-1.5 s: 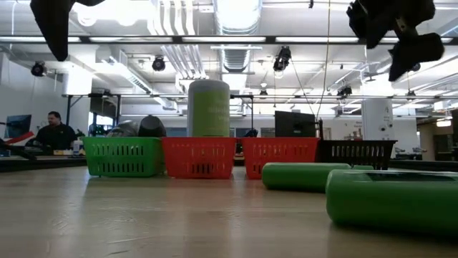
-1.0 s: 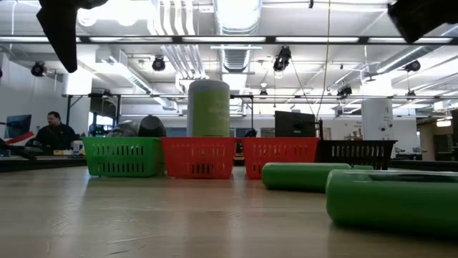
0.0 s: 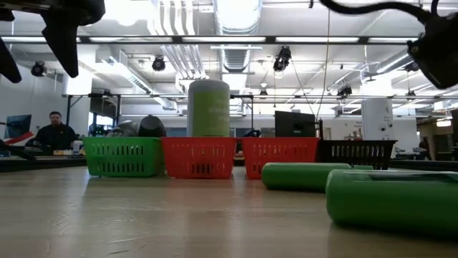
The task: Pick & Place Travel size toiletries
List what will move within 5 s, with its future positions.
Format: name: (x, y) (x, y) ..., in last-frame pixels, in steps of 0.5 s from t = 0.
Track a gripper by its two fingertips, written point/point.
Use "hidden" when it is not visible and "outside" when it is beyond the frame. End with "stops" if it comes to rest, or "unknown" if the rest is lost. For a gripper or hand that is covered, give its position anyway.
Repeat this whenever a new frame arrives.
dark blue toiletry tube: hidden hidden hidden hidden hidden hidden (346, 80) (238, 79) (214, 78) (217, 24) (230, 39)
robot's left gripper: (76, 72)/(21, 76) (79, 72)/(26, 76) (79, 72)/(29, 75) (82, 72)/(34, 75) (84, 75)/(37, 79) (83, 78)/(38, 82) (87, 71)/(56, 69) (88, 68)/(65, 61) (92, 63)/(82, 44) (129, 23)/outside (149, 8)/outside
robot's right gripper: outside outside outside outside outside outside (327, 59)/(338, 81) (227, 86)/(243, 109) (194, 65)/(207, 83) (202, 8)/(209, 29) (229, 32)/(233, 49)

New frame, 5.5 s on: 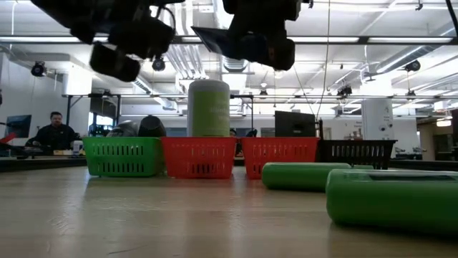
dark blue toiletry tube: (236, 44) (237, 41) (238, 41) (238, 43) (238, 45) (221, 71) (208, 94) (200, 113) (203, 137) (203, 162) (203, 162)
robot's left gripper: (170, 31)/(181, 1) (191, 53)/(204, 22) (205, 51)/(214, 25) (207, 47)/(210, 38) (208, 44)/(208, 43) (205, 58)/(205, 58) (186, 57)/(186, 57) (189, 86)/(189, 86) (196, 106)/(196, 107) (180, 76)/(180, 80) (145, 18)/(145, 2)
robot's right gripper: (235, 38)/(238, 54) (237, 33)/(240, 51) (239, 34)/(242, 51) (241, 36)/(244, 53) (241, 37)/(244, 55) (261, 41)/(269, 69) (291, 30)/(304, 52) (299, 41)/(313, 56) (305, 46)/(318, 59) (319, 42)/(329, 62) (394, 69)/(419, 96)

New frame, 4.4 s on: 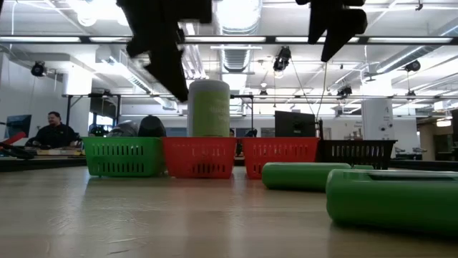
travel toothbrush with clear cap: hidden hidden hidden hidden hidden (399, 75) (331, 108) (338, 128) hidden hidden hidden
robot's left gripper: (185, 95)/(185, 101) (151, 19)/(151, 3) (136, 26)/(134, 13) (136, 27)/(131, 16) (133, 30)/(126, 21) (135, 29)/(128, 21) (137, 30)/(134, 23) (136, 31)/(135, 23) (137, 32)/(136, 24) (123, 39)/(121, 30) (123, 39)/(120, 30)
robot's right gripper: (312, 44)/(324, 61) (389, 67)/(404, 89) (384, 124)/(443, 149) (391, 192)/(444, 192) (418, 203)/(443, 203) (404, 105)/(407, 106) (327, 110)/(331, 111) (332, 131)/(336, 132) (330, 136)/(344, 139) (319, 75)/(335, 89) outside/(425, 93)

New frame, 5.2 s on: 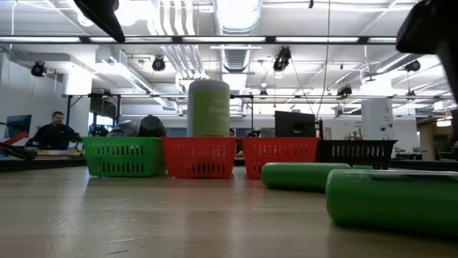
green travel bottle: (433, 204) (433, 204) (433, 204) (418, 169) (402, 131) (324, 83) (284, 125) (281, 162) stops
green travel bottle: (317, 177) (317, 177) (317, 177) (317, 177) (317, 177) (317, 177) (317, 177) (317, 177) (316, 174) (309, 153) (302, 132)
robot's left gripper: (123, 39)/(119, 30) (122, 39)/(118, 30) (122, 39)/(118, 30) (122, 39)/(118, 30) (122, 39)/(118, 30) (125, 37)/(121, 28) (126, 38)/(123, 28) (127, 38)/(124, 29) (127, 38)/(124, 29) (122, 46)/(118, 39) (121, 50)/(116, 42)
robot's right gripper: outside outside outside outside outside/(432, 164) (315, 87)/(333, 95) (275, 119)/(296, 128) (267, 111)/(295, 124) (320, 99)/(322, 118) (314, 180)/(319, 175) (300, 162)/(306, 162)

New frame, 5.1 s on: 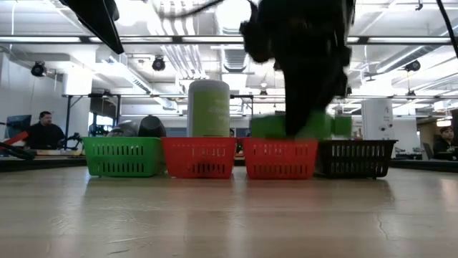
green travel bottle: (301, 127) (294, 135) (288, 144) (282, 153) stops
robot's left gripper: (121, 50)/(116, 42) (124, 49)/(120, 41) (122, 49)/(118, 41) (38, 83)/outside outside outside outside (119, 88)/(114, 86) outside outside outside
robot's right gripper: (293, 132)/(299, 136) (248, 109)/(265, 115) (248, 116)/(277, 126) (264, 69)/(291, 89) (303, 54)/(321, 75) (311, 53)/(327, 73) (318, 50)/(331, 70) outside/(309, 19) outside outside outside

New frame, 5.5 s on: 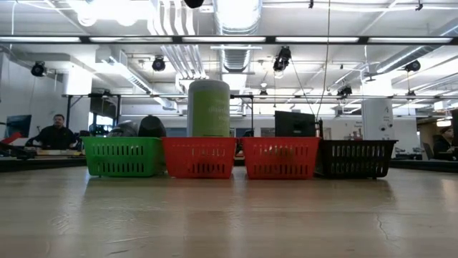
toothbrush in clear packaging: hidden hidden hidden hidden hidden (331, 121) (339, 136) hidden hidden hidden hidden
robot's left gripper: outside outside outside outside outside (216, 19)/outside (202, 26)/outside (202, 27)/outside (184, 14)/outside outside outside
robot's right gripper: outside outside outside outside outside (319, 104)/(323, 105) (343, 141)/(347, 143) (325, 134)/(340, 139) (307, 39)/(317, 60) outside/(351, 14) outside/(357, 20)

